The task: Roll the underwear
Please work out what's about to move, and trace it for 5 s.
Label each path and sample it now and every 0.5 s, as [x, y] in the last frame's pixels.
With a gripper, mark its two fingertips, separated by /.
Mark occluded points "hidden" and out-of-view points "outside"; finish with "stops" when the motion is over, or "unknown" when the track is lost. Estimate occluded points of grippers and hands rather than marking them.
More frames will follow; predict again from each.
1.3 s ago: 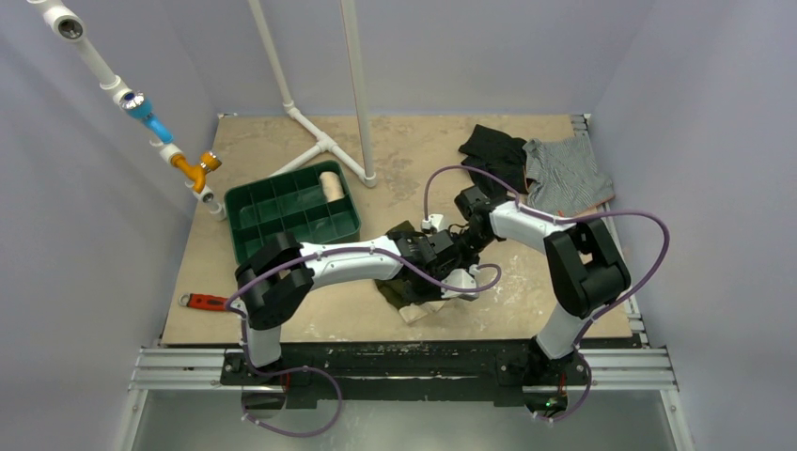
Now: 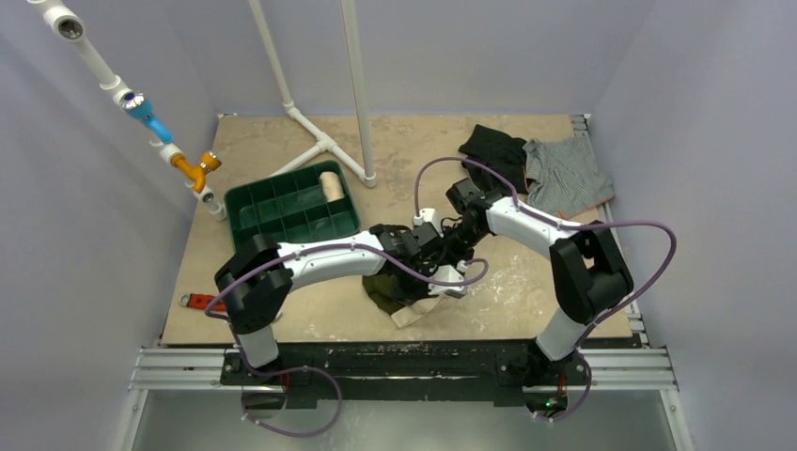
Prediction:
robot's left gripper: [411, 305]/[411, 305] [413, 306]/[413, 306] [415, 286]/[415, 286] [424, 282]/[424, 282] [408, 273]/[408, 273] [393, 283]/[393, 283] [394, 291]/[394, 291] [398, 289]/[398, 289] [409, 302]/[409, 302] [434, 285]/[434, 285] [446, 256]/[446, 256]
robot's right gripper: [442, 283]/[445, 271] [442, 285]/[446, 270] [448, 286]/[452, 270] [460, 281]/[462, 266] [461, 272]/[465, 259] [462, 271]/[465, 258] [451, 292]/[452, 272] [443, 273]/[447, 256] [478, 232]/[489, 218] [489, 229]/[503, 216] [479, 247]/[488, 234]

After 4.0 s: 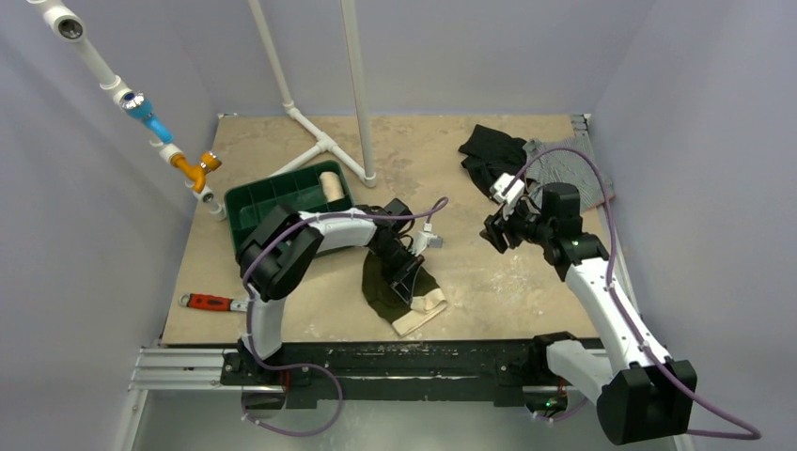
olive green underwear with cream waistband: [398, 275] [400, 274] [401, 273] [403, 272] [404, 271] [405, 270] [407, 268] [408, 267] stops
robot's left gripper: [410, 303]/[410, 303] [436, 282]/[436, 282] [446, 256]/[446, 256] [446, 253]/[446, 253] [444, 256]/[444, 256] [445, 255]/[445, 255] [443, 257]/[443, 257] [437, 273]/[437, 273] [439, 288]/[439, 288] [440, 295]/[440, 295] [439, 299]/[439, 299]
robot's right gripper: [480, 232]/[491, 218] [489, 230]/[503, 217] [478, 249]/[487, 236] [471, 252]/[477, 243] [468, 251]/[473, 245] [465, 251]/[468, 247] [467, 250]/[467, 250] [467, 250]/[467, 250] [467, 254]/[467, 254] [467, 254]/[467, 254] [469, 251]/[471, 247]

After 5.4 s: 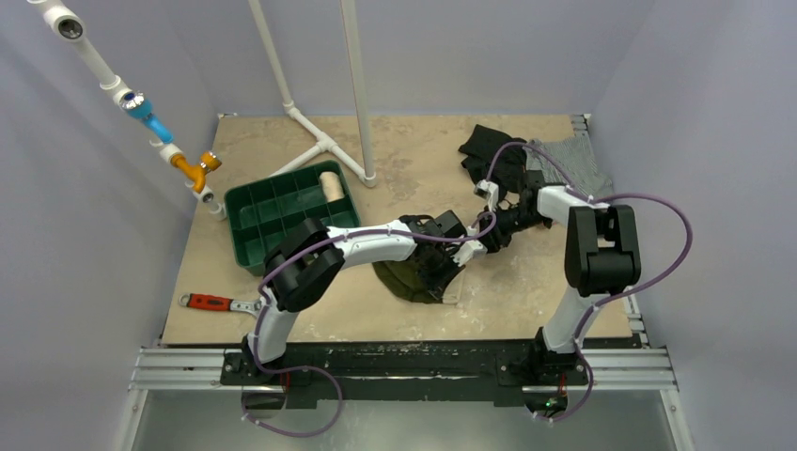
robot's left gripper: [440, 299]/[440, 299] [440, 299]/[440, 299] [440, 299]/[440, 299] [440, 299]/[440, 299] [441, 300]/[441, 300] [444, 299]/[450, 309] [436, 279]/[441, 300] [416, 278]/[418, 293] [419, 283]/[420, 293] [419, 288]/[419, 288] [411, 299]/[411, 299]
robot's right gripper: [471, 253]/[473, 250] [465, 251]/[465, 250] [459, 253]/[460, 253] [451, 254]/[451, 254] [452, 260]/[453, 260] stops

